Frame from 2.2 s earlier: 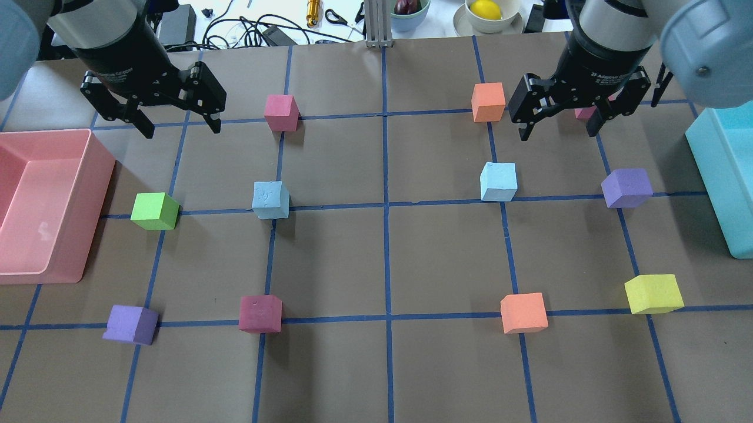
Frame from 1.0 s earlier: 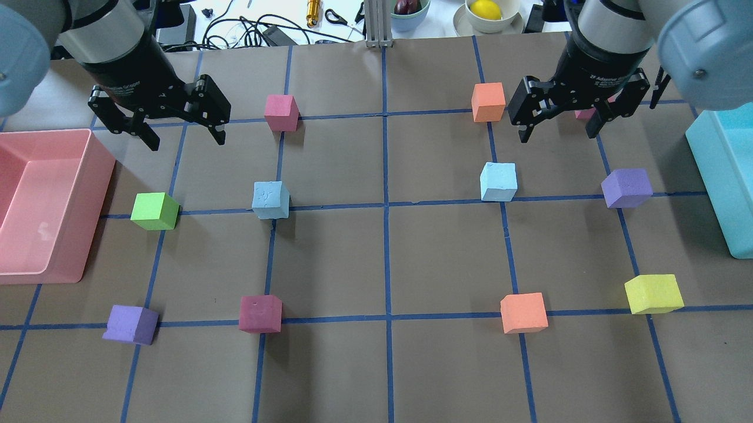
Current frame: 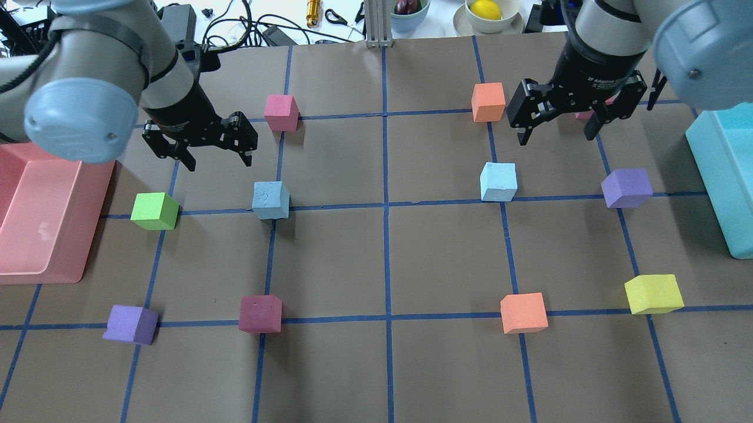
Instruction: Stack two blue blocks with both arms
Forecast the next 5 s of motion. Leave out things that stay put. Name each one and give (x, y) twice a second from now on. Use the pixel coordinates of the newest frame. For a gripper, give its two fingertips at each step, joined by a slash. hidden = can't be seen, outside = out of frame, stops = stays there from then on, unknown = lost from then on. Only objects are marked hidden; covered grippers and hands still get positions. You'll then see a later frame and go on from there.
light blue block: (271, 200) (271, 200) (271, 200) (271, 200) (271, 200) (271, 200) (271, 200) (270, 198) (265, 185) (261, 172) (262, 166)
light blue block: (498, 181) (498, 181) (498, 181) (499, 181) (500, 182) (484, 188) (451, 200) (408, 225) (401, 240) (395, 255) (394, 256)
robot's left gripper: (196, 167)/(247, 162) (222, 183)/(267, 179) (241, 193)/(283, 190) (248, 203)/(288, 200) (249, 207)/(288, 204) (250, 202)/(289, 199) (253, 203)/(290, 200) (260, 201)/(284, 199) (257, 187)/(281, 185) (251, 172)/(275, 171) (254, 167)/(279, 165)
robot's right gripper: (524, 140)/(585, 135) (501, 144)/(552, 141) (487, 147)/(530, 144) (484, 166)/(526, 165) (487, 180)/(518, 181) (485, 178)/(510, 178) (429, 205)/(456, 202) (392, 229)/(417, 226) (381, 246)/(407, 245) (382, 255)/(408, 254) (376, 251)/(417, 250)

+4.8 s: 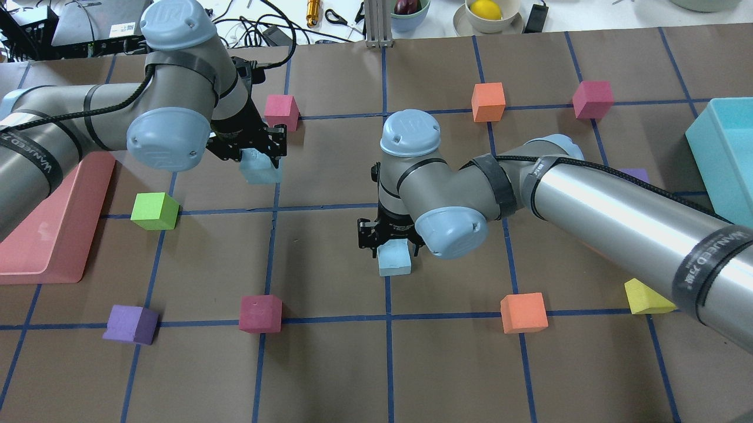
light blue block: (259, 166) (272, 169) (300, 182) (347, 215) (381, 239) (396, 246) (399, 242) (398, 246) (395, 255) stops
robot's left gripper: (251, 167)/(276, 165) (259, 168)/(284, 166) (288, 182)/(314, 179) (334, 217)/(360, 212) (369, 240)/(395, 236) (383, 248)/(409, 244) (385, 243)/(411, 240) (384, 245)/(409, 241) (381, 255)/(406, 251) (371, 244)/(417, 237) (313, 197)/(363, 193)
robot's right gripper: (379, 254)/(413, 253) (376, 237)/(421, 235) (414, 192)/(463, 188) (452, 161)/(504, 157) (464, 134)/(519, 131) (476, 146)/(535, 142) (487, 157)/(548, 153) (521, 148)/(583, 147) (526, 143)/(591, 144) (526, 149)/(590, 149) (527, 150)/(592, 150)

